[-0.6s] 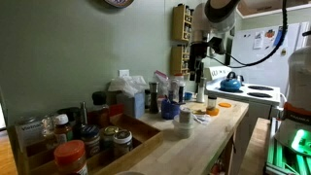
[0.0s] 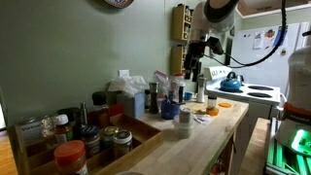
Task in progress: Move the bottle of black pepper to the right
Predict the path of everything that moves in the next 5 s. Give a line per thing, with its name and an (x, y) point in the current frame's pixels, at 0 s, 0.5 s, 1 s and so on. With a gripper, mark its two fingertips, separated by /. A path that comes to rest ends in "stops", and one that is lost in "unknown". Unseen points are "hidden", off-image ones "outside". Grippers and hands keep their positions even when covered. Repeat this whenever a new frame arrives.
black pepper grinder: (154, 98) (154, 98) (154, 98) (154, 98) (154, 98) (154, 98) (154, 98) (154, 98) (154, 92) (155, 84) (157, 76)
gripper: (194, 82)/(188, 80) (164, 70)/(154, 69) (163, 72)/(155, 75) (162, 73)/(155, 76) (158, 80)/(151, 83) (157, 80)/(148, 83) (158, 80)/(149, 83) (158, 82)/(150, 85) (158, 85)/(151, 88) (158, 81)/(151, 82) (161, 65)/(155, 65)

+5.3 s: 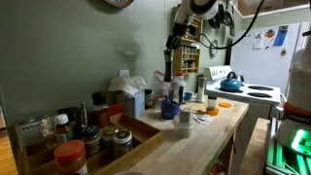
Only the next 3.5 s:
black pepper grinder: (168, 66) (184, 61) (196, 73) (197, 77) (197, 82) (196, 85) (195, 89) (194, 91)
gripper: (171, 55)/(167, 56) (186, 49)/(182, 50) (199, 62)/(195, 64) (199, 64)/(196, 66) (200, 71)/(196, 73) (199, 81)/(194, 83) stops

